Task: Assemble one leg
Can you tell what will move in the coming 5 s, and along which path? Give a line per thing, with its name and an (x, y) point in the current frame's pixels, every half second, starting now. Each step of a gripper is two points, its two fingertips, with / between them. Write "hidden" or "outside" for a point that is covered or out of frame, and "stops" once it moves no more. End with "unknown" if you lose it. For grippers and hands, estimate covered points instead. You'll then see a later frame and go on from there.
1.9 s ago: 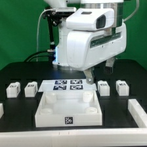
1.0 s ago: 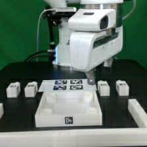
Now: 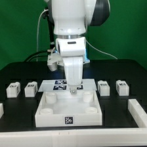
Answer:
white square tabletop: (69, 108) (69, 108) (70, 109) (73, 111) (81, 113) (94, 116) (104, 117) (105, 117) stops
gripper: (73, 93)/(71, 84) (73, 101)/(71, 91) (72, 98)/(72, 94) (72, 97)/(72, 96) (73, 97)/(73, 96) (94, 102)/(94, 101) (102, 104)/(102, 103) (102, 105)/(101, 101) (103, 109)/(100, 99) (103, 109)/(100, 98) (109, 86)/(111, 79)

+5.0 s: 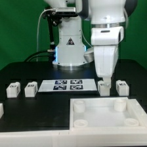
white table leg with tags: (122, 88) (122, 88) (122, 88) (122, 88) (122, 88) (122, 88) (122, 88) (125, 88) (126, 88) (124, 81) (122, 70)
gripper: (109, 86)/(111, 79) (113, 83)/(127, 78) (118, 82)/(138, 78) (116, 80)/(136, 77) (117, 80)/(137, 79) (117, 82)/(137, 81) (117, 86)/(136, 86) (121, 87)/(132, 87) (122, 87)/(131, 87) (120, 84)/(129, 83) (115, 64)/(126, 63)

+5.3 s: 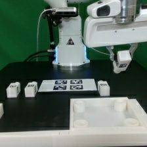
white table leg with tags: (122, 62) (126, 74) (129, 74) (126, 79) (132, 90) (138, 97) (136, 101) (133, 106) (131, 108) (128, 107) (128, 107)
gripper: (116, 60)/(126, 59) (121, 70)/(132, 68) (123, 71)/(134, 69) (117, 72)/(129, 70) (124, 86)/(137, 84) (131, 93)/(143, 91) (127, 96)/(139, 94) (126, 101)/(138, 99) (125, 104)/(136, 102) (121, 105)/(140, 102) (117, 106)/(143, 102)

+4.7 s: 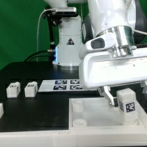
white table leg with tags: (128, 107) (128, 107) (128, 107) (128, 107) (130, 107) (133, 107) (132, 108) (132, 107) (131, 107) stops
gripper: (117, 106)/(143, 102) (117, 106)/(143, 102) (115, 96)/(142, 91) (117, 101)/(143, 95) (121, 102)/(146, 94) (125, 100)/(138, 97) (125, 101)/(139, 99) (130, 100)/(143, 102) (134, 99)/(144, 103) (124, 99)/outside (120, 103)/outside

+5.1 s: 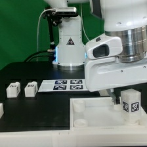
gripper: (120, 103)/outside (123, 104)/(143, 99) (125, 103)/(140, 102) (128, 103)/(139, 107) (130, 103)/(138, 108) (122, 103)/outside (118, 108)/outside (126, 107)/(140, 106) (124, 107)/(136, 110) (126, 105)/(130, 111) (123, 104)/(138, 114)

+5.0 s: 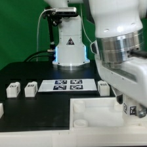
gripper: (123, 104)/(138, 114) (117, 106)/(146, 110) (117, 106)/(143, 104) (124, 105)/(137, 106) (128, 103)/(133, 109) (130, 101)/(136, 111) (125, 102)/outside (120, 106)/outside (127, 105)/(144, 106) (130, 104)/(140, 109) (134, 104)/(136, 110)

